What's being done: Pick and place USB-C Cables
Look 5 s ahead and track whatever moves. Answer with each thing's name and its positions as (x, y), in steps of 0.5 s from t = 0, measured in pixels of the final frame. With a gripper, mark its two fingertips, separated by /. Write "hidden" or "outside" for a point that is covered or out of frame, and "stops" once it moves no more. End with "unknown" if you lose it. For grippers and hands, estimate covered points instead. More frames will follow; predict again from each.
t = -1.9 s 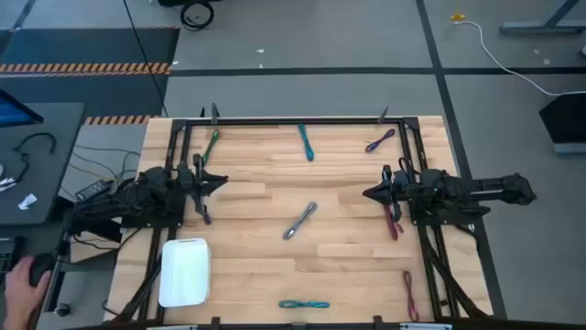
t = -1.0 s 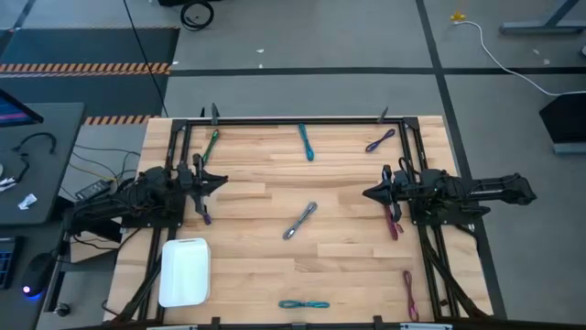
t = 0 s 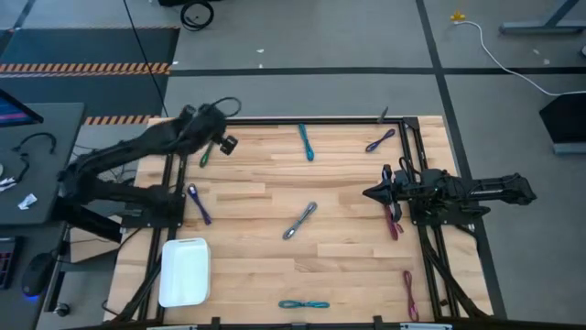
robot's left gripper: (219, 122)/(223, 124) (206, 132)/(219, 137) (203, 138)/(214, 141) (205, 145)/(215, 148) (207, 144)/(216, 148) (214, 141)/(223, 144) (216, 148)/(224, 150) (211, 142)/(222, 143) (215, 144)/(220, 145) (221, 140)/(226, 142) (209, 134)/(220, 139)

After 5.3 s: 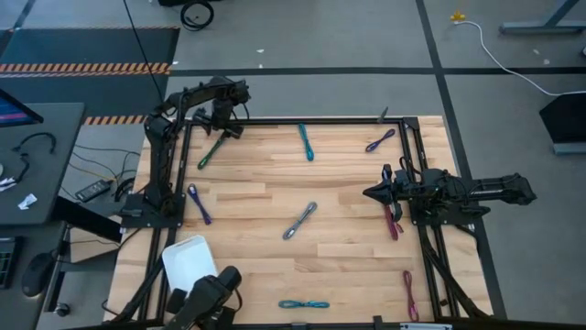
white plastic tray: (190, 272) (190, 272) (190, 272) (190, 272) (190, 272) (196, 271) (238, 239) (242, 238) (247, 237) stops
robot's left gripper: (208, 135)/(219, 140) (229, 129)/(240, 134) (223, 169)/(233, 174) (206, 232)/(224, 241) (206, 265)/(225, 266) (221, 266)/(230, 267) (262, 240)/(263, 241) (273, 241)/(286, 240) (223, 138)/(235, 141) (203, 141)/(216, 143) (211, 151)/(220, 154)

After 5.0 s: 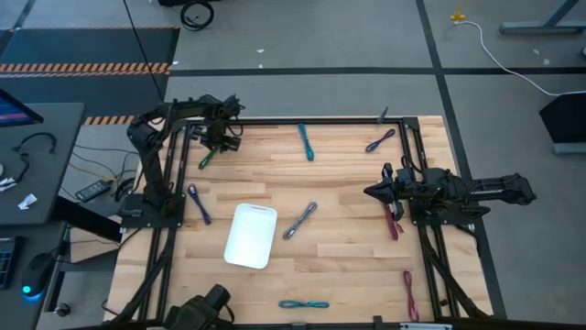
white plastic tray: (251, 236) (251, 236) (251, 236) (251, 236) (251, 237) (249, 243) (248, 243) (248, 243) (248, 243) (229, 264) (202, 286)
green coiled cable: (211, 152) (216, 157) (237, 171) (259, 226) (249, 244) (243, 251) (243, 250) (244, 249) (243, 248) (225, 267) (204, 287)
robot's left gripper: (211, 151)/(220, 154) (212, 151)/(213, 151) (248, 156)/(249, 156) (261, 225)/(262, 225) (250, 235)/(252, 236) (246, 242)/(247, 242) (239, 240)/(247, 242) (228, 219)/(240, 223) (229, 229)/(241, 231) (217, 247)/(217, 247) (179, 278)/(180, 278)

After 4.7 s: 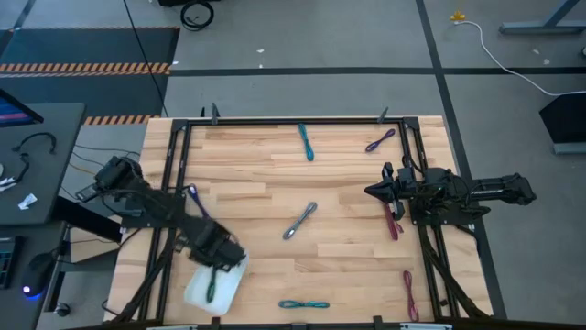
white plastic tray: (217, 279) (191, 291) (189, 286) stops
green coiled cable: (213, 279) (198, 293) (199, 288) (202, 282) stops
robot's left gripper: (200, 264)/(200, 264) (170, 282)/(171, 282) (167, 275)/(168, 275) (165, 276)/(170, 277) (172, 250)/(186, 251) (246, 181)/(254, 185) (278, 150)/(283, 154) (286, 147)/(291, 152) (295, 143)/(299, 147) (309, 132)/(318, 139) (304, 141)/(318, 147)

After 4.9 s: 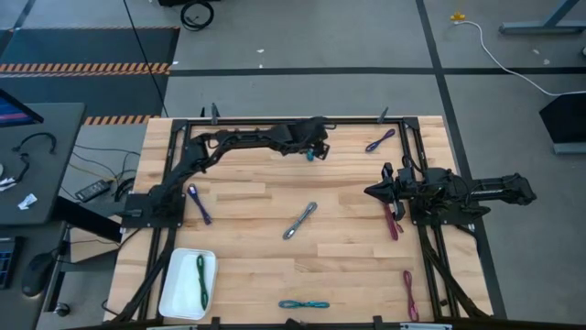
gray coiled cable: (300, 221) (300, 221) (300, 221) (276, 230) (237, 254) (201, 283) hidden hidden (185, 285) stops
robot's left gripper: (303, 138)/(317, 144) (299, 168)/(310, 178) (305, 210)/(313, 220) (298, 217)/(299, 218) (244, 241)/(245, 242) (188, 275)/(190, 275) (182, 271)/(185, 271) (171, 276)/(185, 279) (257, 239)/(268, 248) (295, 177)/(304, 183) (303, 137)/(317, 141)

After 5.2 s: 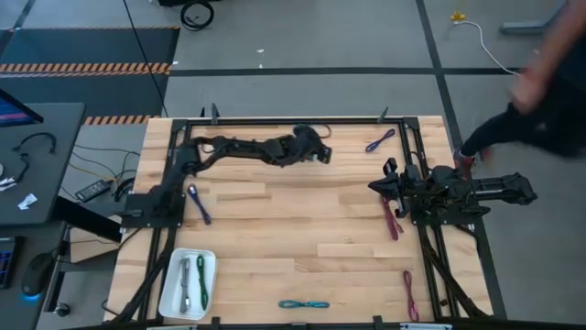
teal coiled cable: (306, 142) (306, 142) (311, 145) (316, 148) (319, 166) (284, 231) (224, 280) (189, 279) (187, 278) (192, 279) (195, 279)
robot's left gripper: (311, 141)/(324, 146) (309, 149)/(322, 152) (307, 153)/(314, 155) (309, 161)/(311, 162) (308, 177)/(310, 179) (268, 243)/(269, 245) (218, 299)/(220, 300) (173, 303)/(176, 304) (179, 298)/(185, 300) (194, 294)/(208, 302) (240, 217)/(250, 221)
robot's right gripper: (369, 185)/(369, 185) (371, 187)/(371, 186) (373, 196)/(373, 195) (380, 209)/(379, 209) (381, 211)/(381, 211) (380, 210)/(380, 209) (375, 200)/(375, 199) (375, 200)/(375, 199) (377, 199)/(377, 198) (381, 197)/(380, 196) (389, 204)/(389, 204)

